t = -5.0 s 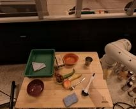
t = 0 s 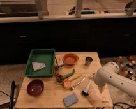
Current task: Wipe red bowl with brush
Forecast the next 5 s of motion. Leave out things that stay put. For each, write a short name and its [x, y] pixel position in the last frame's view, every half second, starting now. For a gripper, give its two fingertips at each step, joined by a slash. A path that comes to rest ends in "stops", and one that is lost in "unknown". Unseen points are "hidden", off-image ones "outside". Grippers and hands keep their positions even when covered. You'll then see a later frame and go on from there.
robot's right gripper: [101, 92]/[89, 79] [100, 92]/[88, 80] [100, 92]/[87, 81] [99, 93]/[86, 82] [99, 93]/[86, 83] [100, 92]/[87, 82] [100, 88]/[87, 79] [100, 87]/[87, 78] [97, 85]/[89, 80] [93, 83]/[92, 82] [94, 83]/[93, 82]

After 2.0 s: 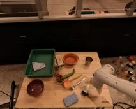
white dish brush with black bristles: [88, 86] [88, 86] [88, 86] [88, 86] [88, 86] [90, 87] [90, 87] [88, 84] [87, 81] [85, 78] [83, 75]
robot's right gripper: [99, 93]/[86, 83] [100, 92]/[87, 82] [100, 88]/[87, 79] [100, 87]/[87, 78] [97, 85]/[89, 80] [93, 83]/[92, 82] [94, 83]/[93, 82] [96, 81]/[95, 81] [97, 79]/[96, 79] [98, 77]/[97, 77] [95, 72]/[94, 71]

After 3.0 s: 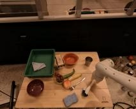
white dish brush with black bristles: [90, 87] [88, 84] [87, 81] [85, 78] [83, 75] [82, 72] [80, 69] [79, 66] [77, 63] [76, 61] [76, 59]
robot's right gripper: [94, 83]/[93, 82] [96, 81]/[95, 81] [97, 79]/[96, 79] [98, 77]/[97, 77] [95, 72]/[94, 71] [91, 67]/[91, 67] [88, 63]/[87, 62] [85, 60]/[85, 59] [83, 57]/[82, 57] [82, 56]/[81, 56] [81, 55]/[81, 55]

